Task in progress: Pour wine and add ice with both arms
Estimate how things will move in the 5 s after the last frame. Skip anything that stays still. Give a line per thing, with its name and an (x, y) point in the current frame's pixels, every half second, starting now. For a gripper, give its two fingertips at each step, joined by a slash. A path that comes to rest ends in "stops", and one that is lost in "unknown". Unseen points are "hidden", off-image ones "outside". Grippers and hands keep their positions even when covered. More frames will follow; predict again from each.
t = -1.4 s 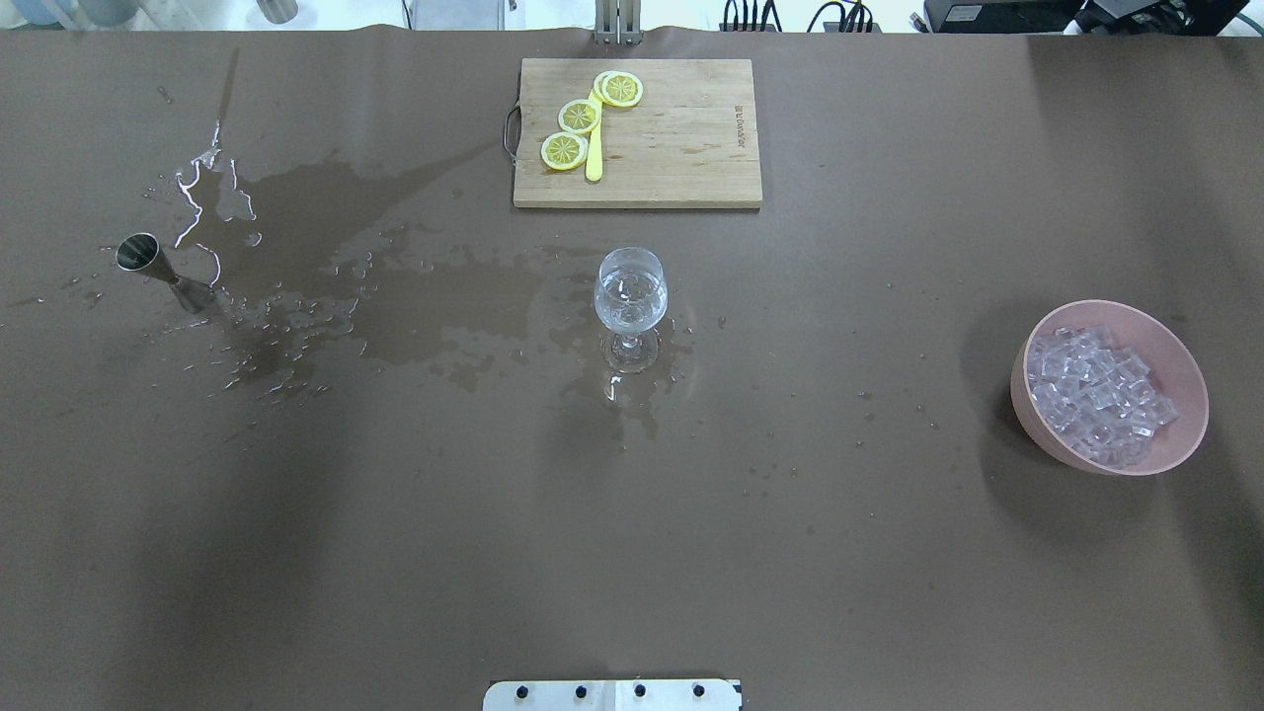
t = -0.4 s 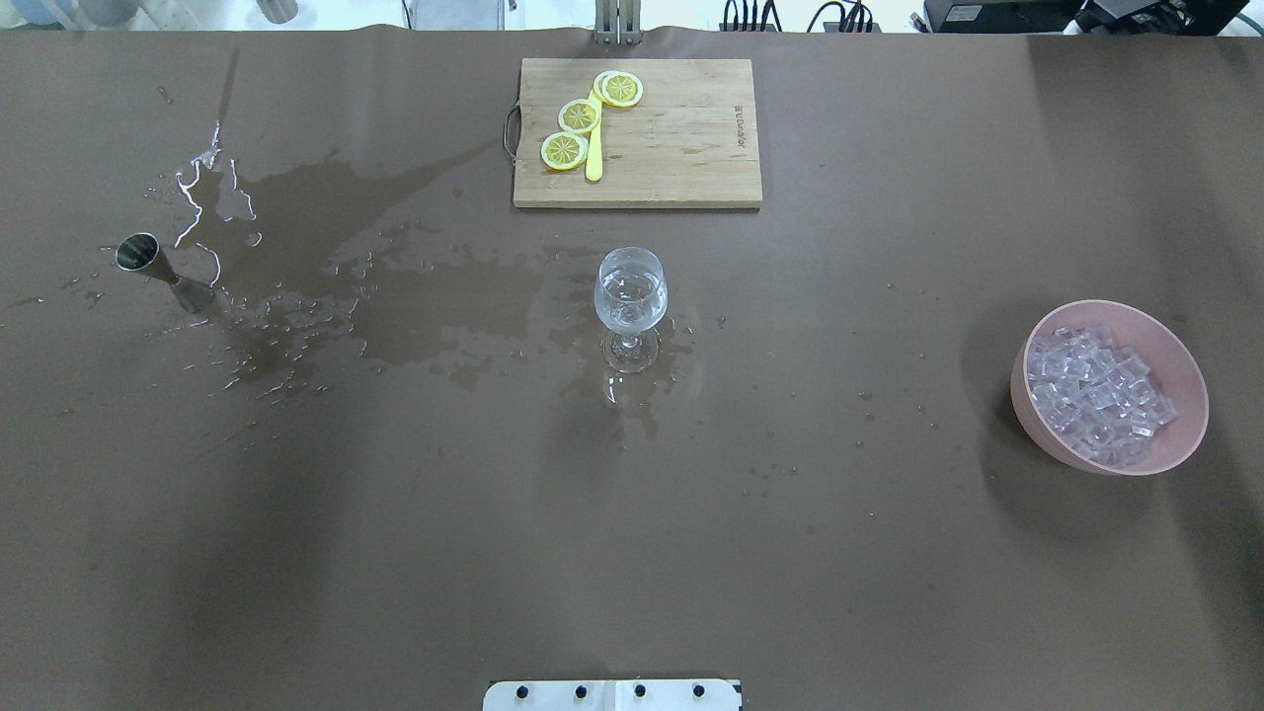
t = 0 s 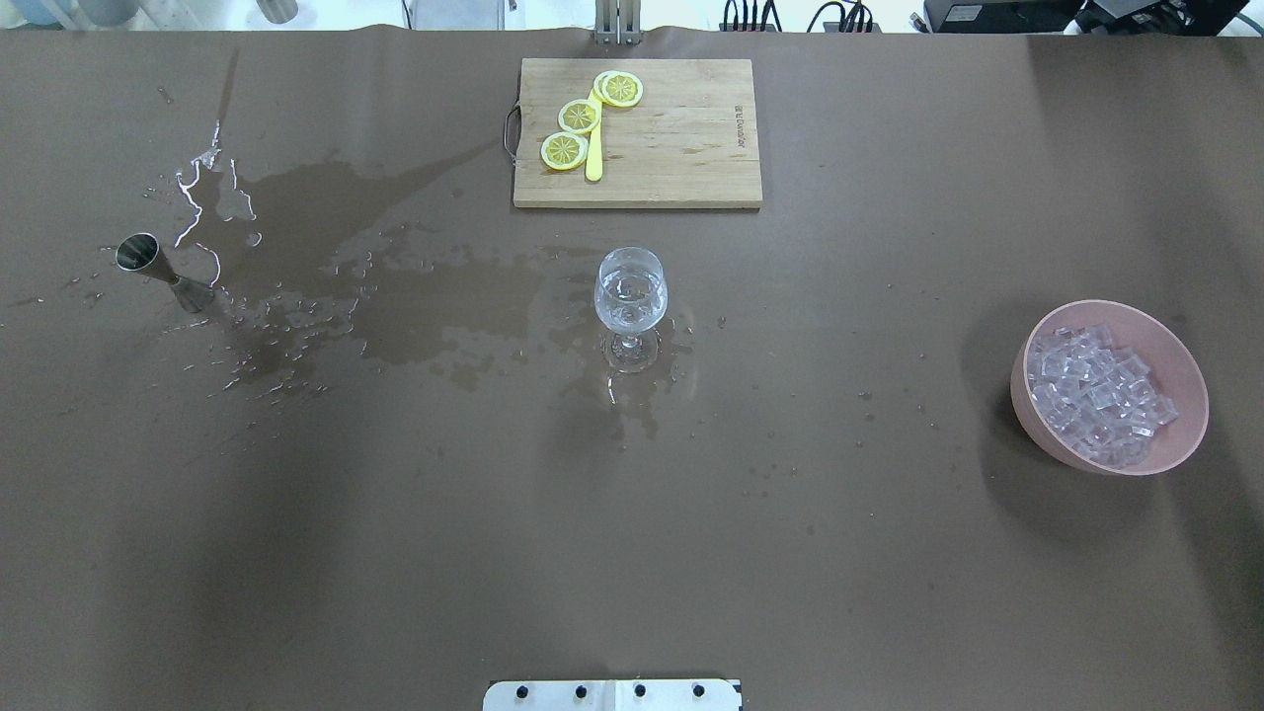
robot's left gripper: outside outside outside outside outside outside outside outside/(30, 232) outside/(39, 254) outside/(74, 271) (41, 276)/(117, 285)

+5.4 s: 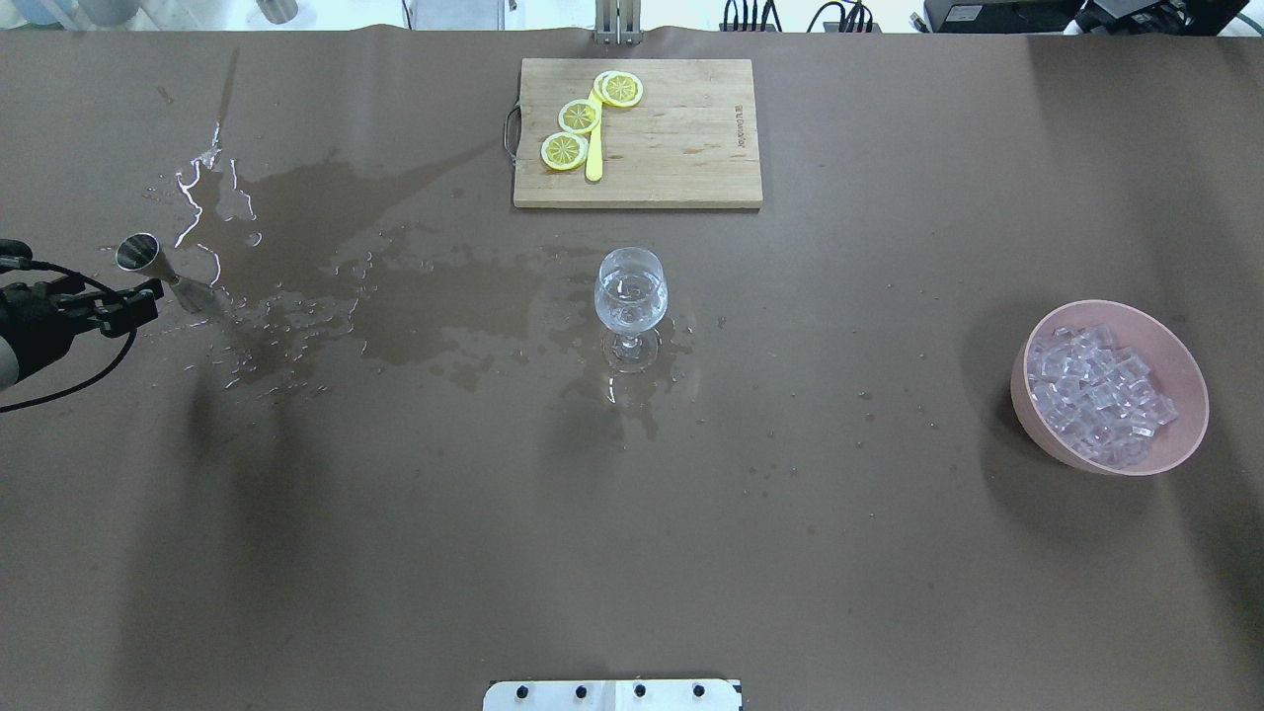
steel jigger: (164, 273) (164, 273) (164, 273) (164, 273) (164, 273) (164, 273) (164, 273) (171, 272) (187, 261) (203, 249) (221, 233)
robot's left gripper: (86, 280)/(159, 287) (102, 271)/(173, 276) (128, 266)/(197, 269) (145, 272)/(210, 275) (158, 271)/(206, 273) (168, 270)/(201, 272) (170, 271)/(202, 273) (177, 270)/(200, 271) (192, 263)/(207, 264) (217, 251)/(231, 252) (235, 236)/(249, 237)

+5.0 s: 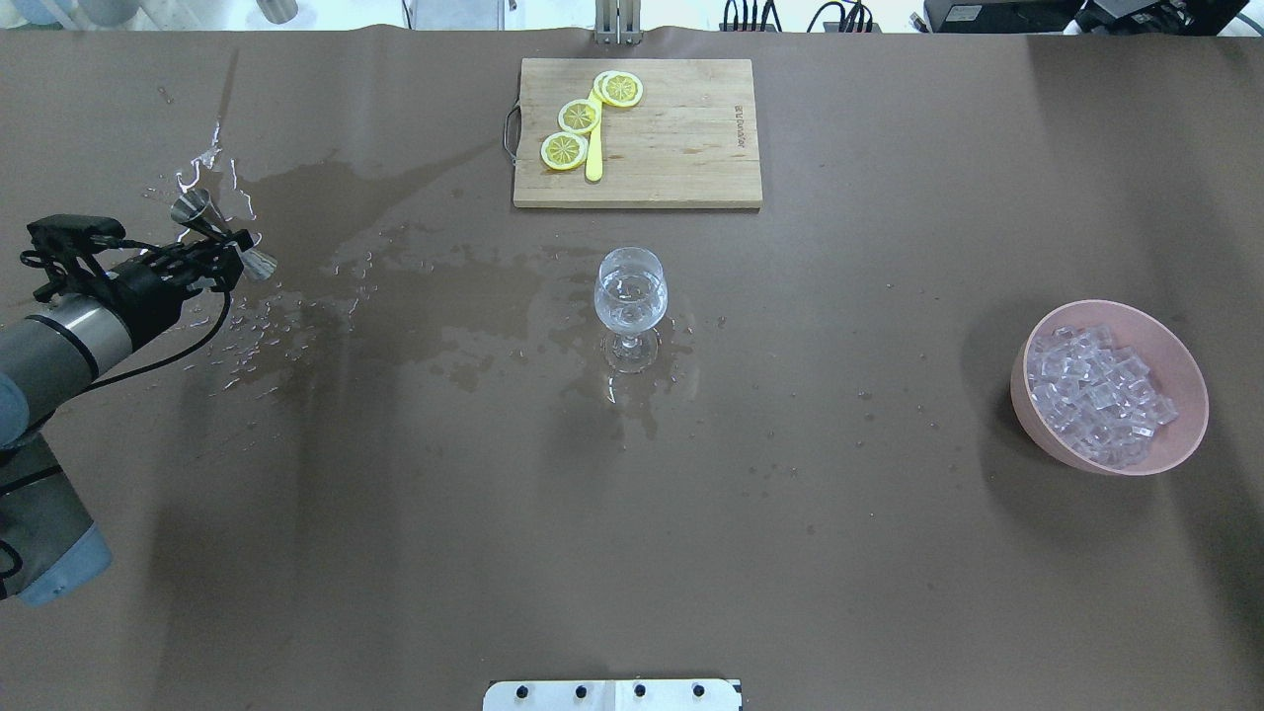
steel jigger: (221, 233) (227, 217) (240, 201) (254, 192) (327, 186) (394, 193) (436, 230) (482, 235) (531, 237) (566, 239) (575, 236)
robot's left gripper: (236, 235)/(250, 236) (242, 217)/(256, 220) (255, 201)/(270, 204) (277, 188)/(292, 194) (335, 156)/(351, 165) (411, 192)/(427, 205) (450, 232)/(465, 246) (483, 225)/(499, 239) (528, 229)/(543, 243) (559, 228)/(572, 244) (558, 218)/(569, 235)

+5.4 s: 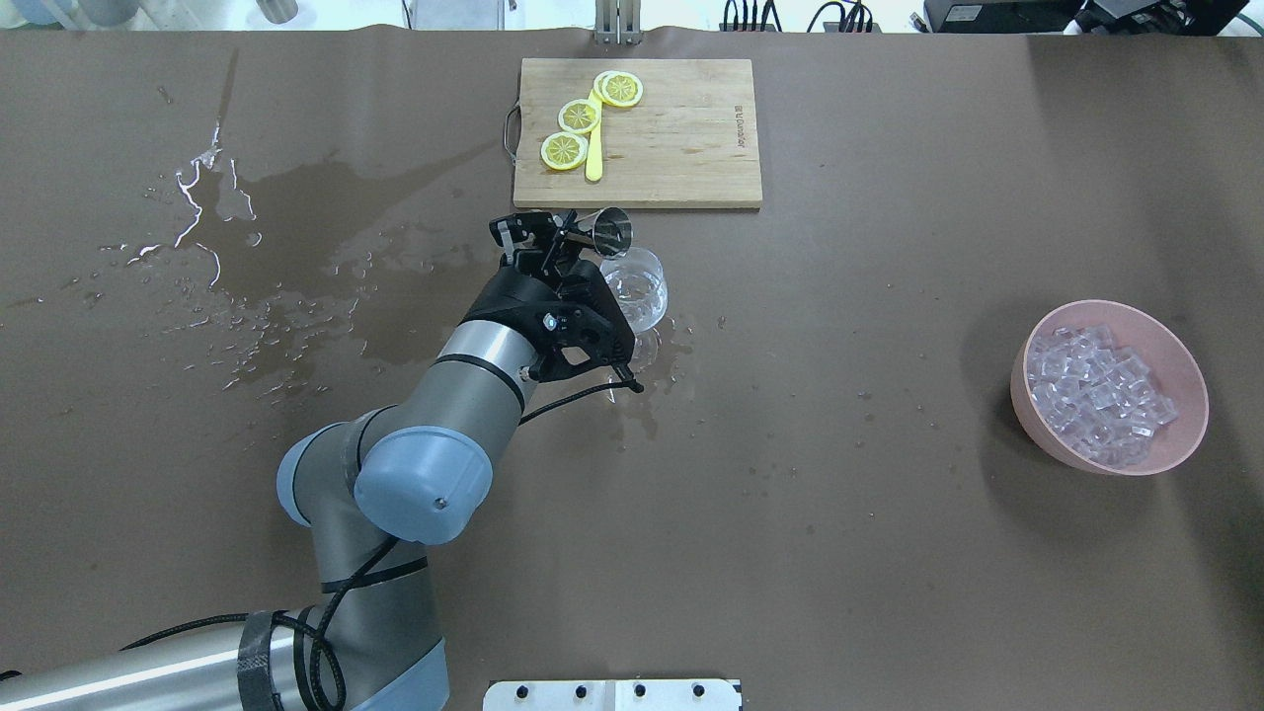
steel jigger: (583, 233) (578, 227) (573, 221) (569, 218) (569, 219) (573, 222) (567, 211) (516, 195) (372, 170) (233, 145) (160, 133)
robot's left gripper: (571, 212)/(580, 230) (572, 204)/(578, 222) (564, 196)/(568, 214) (561, 189)/(563, 207) (563, 196)/(564, 213) (572, 201)/(570, 218) (575, 189)/(573, 207) (510, 174)/(518, 192) (361, 163)/(378, 177) (222, 157)/(242, 166) (151, 135)/(171, 139)

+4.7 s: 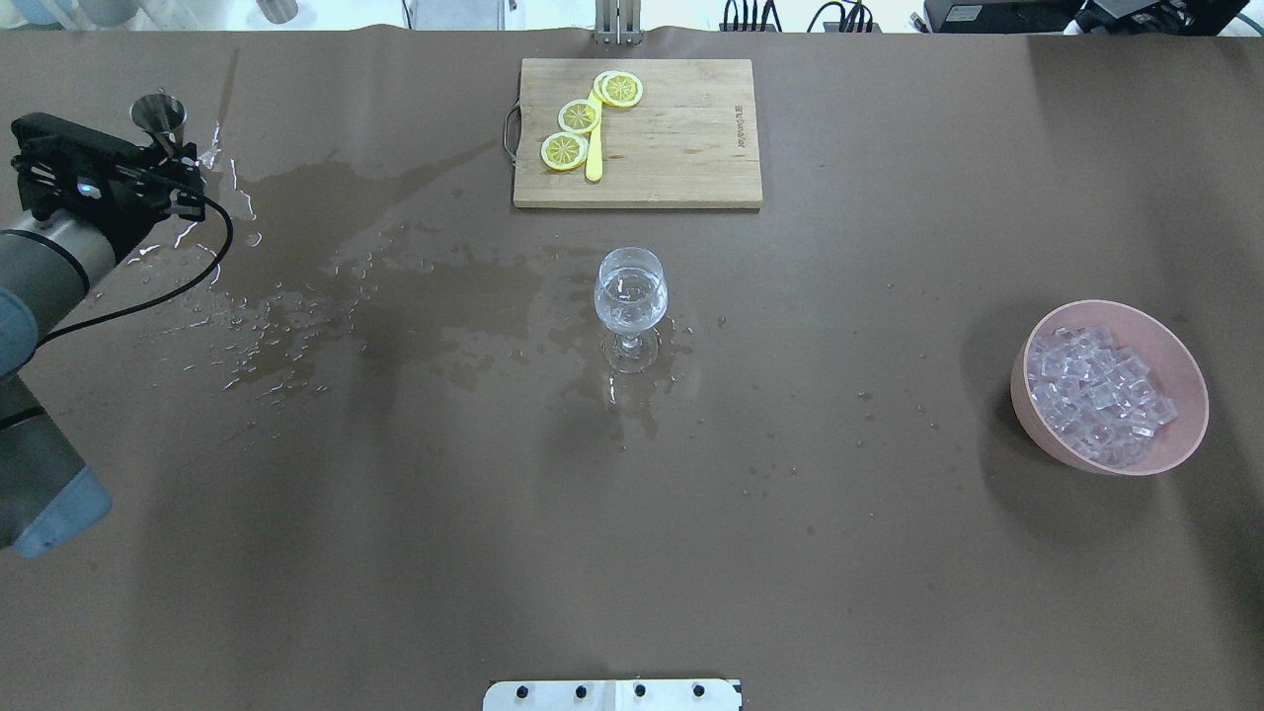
steel jigger: (172, 136) (151, 131) (148, 137) (130, 149) (113, 167) (103, 179) (99, 187) (99, 201) stops
robot's left gripper: (177, 144)/(197, 151) (160, 129)/(179, 131) (161, 144)/(177, 143) (137, 154)/(153, 152) (117, 175)/(133, 172) (105, 186)/(121, 183) (102, 189)/(118, 186) (81, 197)/(127, 189) (70, 225)/(138, 214) (27, 240)/(93, 230) outside/(38, 208)

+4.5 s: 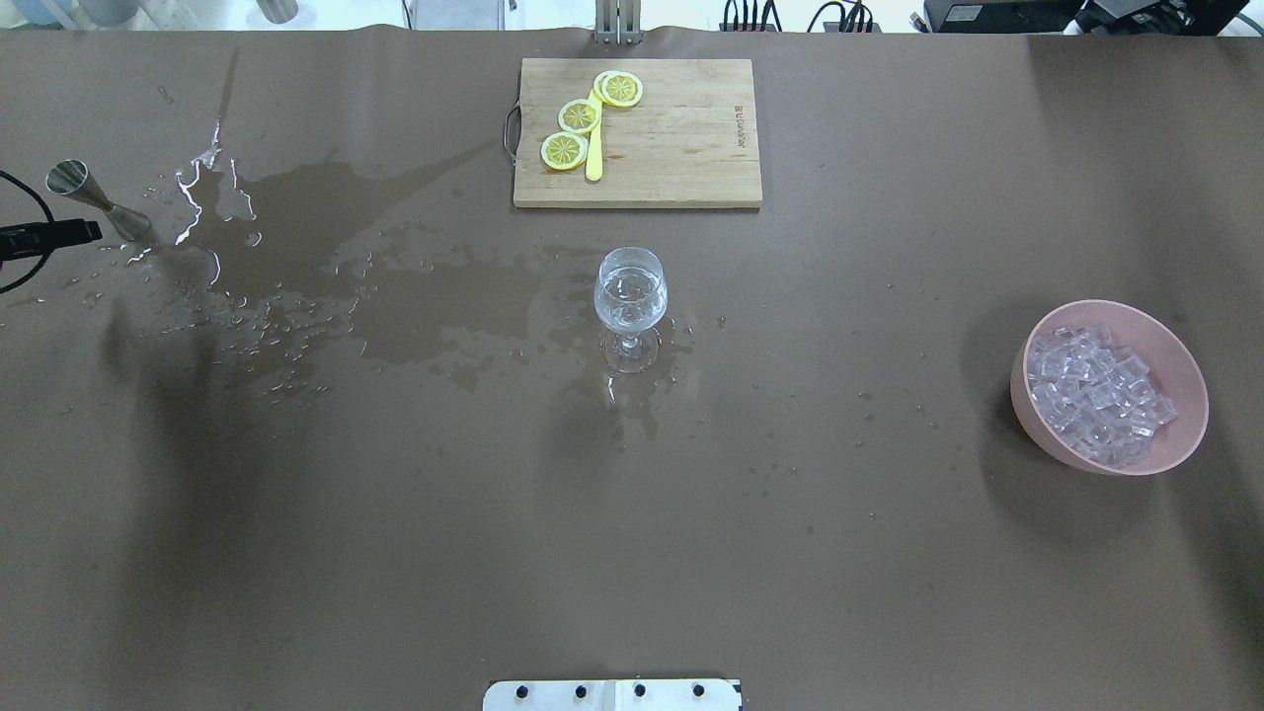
clear ice cube: (1084, 405) (1084, 405) (1084, 405) (1084, 405) (1084, 405) (1084, 405) (1084, 405) (1084, 405) (982, 354) (822, 320) (661, 285)
robot's left gripper: (33, 242)/(99, 231) outside/(41, 209) outside outside outside outside outside outside outside outside outside
robot's right gripper: outside outside outside (1146, 375)/(1213, 356) (1093, 399)/(1157, 376) (1084, 408)/(1142, 384) (1087, 412)/(1133, 390) (1096, 407)/(1111, 399) (988, 345)/(1004, 338) (800, 316)/(820, 312) (649, 286)/(671, 286)

